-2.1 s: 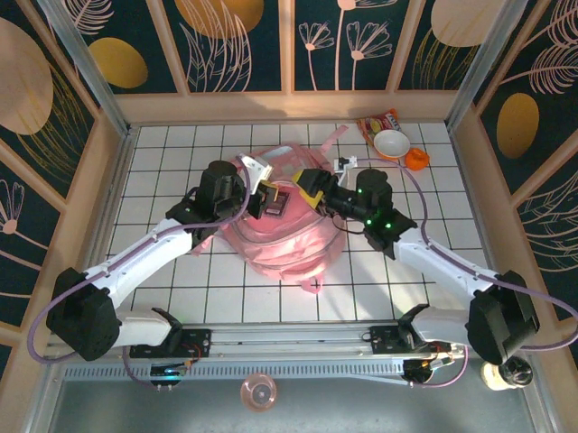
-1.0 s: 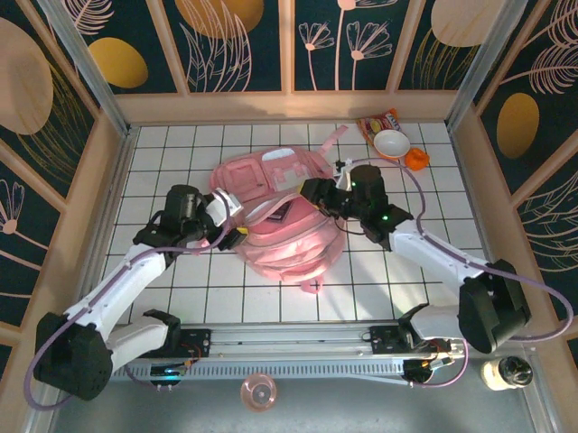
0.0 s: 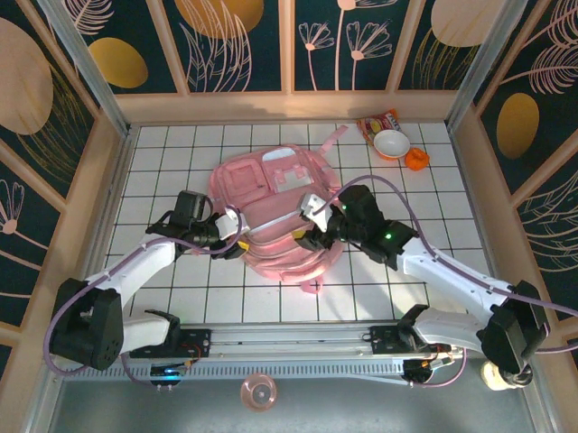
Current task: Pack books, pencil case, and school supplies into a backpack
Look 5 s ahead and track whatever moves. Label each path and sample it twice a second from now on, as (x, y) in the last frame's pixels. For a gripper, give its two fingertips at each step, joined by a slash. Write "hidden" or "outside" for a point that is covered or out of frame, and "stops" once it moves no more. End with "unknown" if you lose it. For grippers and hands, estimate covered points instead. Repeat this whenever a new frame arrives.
robot's left gripper: (242, 229)/(247, 245) (234, 219)/(241, 235) (235, 219)/(242, 237) (247, 225)/(249, 230) (266, 243)/(267, 245) (265, 243)/(265, 243) (265, 244)/(265, 244) (264, 245)/(264, 245) (273, 244)/(276, 248) (261, 216)/(273, 242) (274, 230)/(274, 231)
robot's right gripper: (294, 233)/(301, 214) (292, 243)/(293, 224) (292, 221)/(292, 221) (293, 212)/(293, 212) (289, 200)/(289, 200) (296, 209)/(309, 200) (286, 222)/(296, 231) (284, 228)/(284, 228) (274, 217)/(274, 218) (286, 216)/(287, 217) (284, 217)/(286, 218)

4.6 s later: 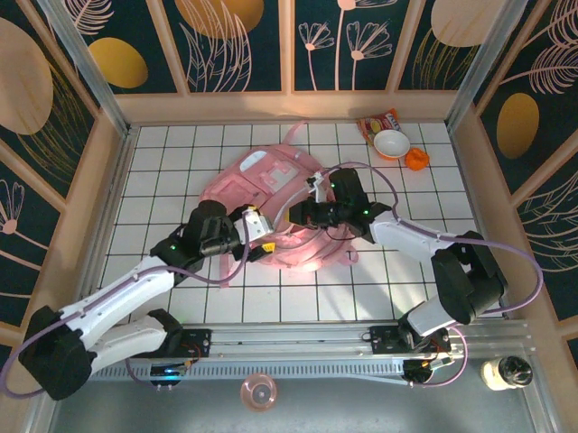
pink backpack: (276, 207) (276, 208) (276, 209) (275, 210) (274, 210) (272, 210) (269, 209) (265, 207) stops
robot's left gripper: (262, 215)/(273, 242) (275, 230)/(275, 230) (275, 232)/(275, 232) (274, 234)/(274, 234) (273, 232)/(273, 232) (266, 229)/(266, 230) (264, 231)/(264, 231) (243, 214)/(252, 231) (271, 219)/(278, 236) (274, 227)/(274, 228) (273, 227)/(273, 228)
robot's right gripper: (285, 217)/(286, 217) (286, 216)/(291, 217) (297, 235)/(307, 232) (288, 238)/(298, 234) (292, 236)/(292, 236) (303, 230)/(303, 230) (298, 234)/(298, 234) (291, 236)/(291, 236) (289, 239)/(289, 239) (284, 236)/(288, 233) (286, 233)/(286, 233)

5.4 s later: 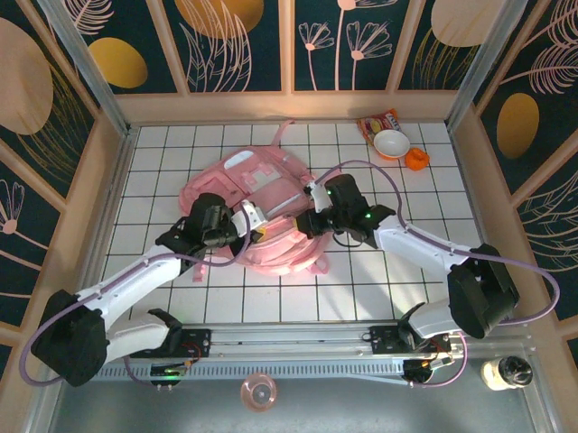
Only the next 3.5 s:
pink backpack: (260, 209) (258, 210) (258, 210) (259, 212) (257, 217) (253, 220) (260, 218) (277, 211)
robot's left gripper: (262, 226)/(262, 227) (271, 214)/(281, 236) (278, 224)/(279, 225) (276, 225)/(277, 227) (245, 219)/(253, 232) (268, 220)/(276, 242) (282, 228)/(282, 230) (276, 211)/(283, 237)
robot's right gripper: (298, 221)/(298, 221) (296, 229)/(296, 229) (296, 227)/(298, 227) (295, 224)/(295, 224) (298, 227)/(298, 227) (285, 239)/(285, 239) (307, 222)/(307, 222) (330, 202)/(335, 201)

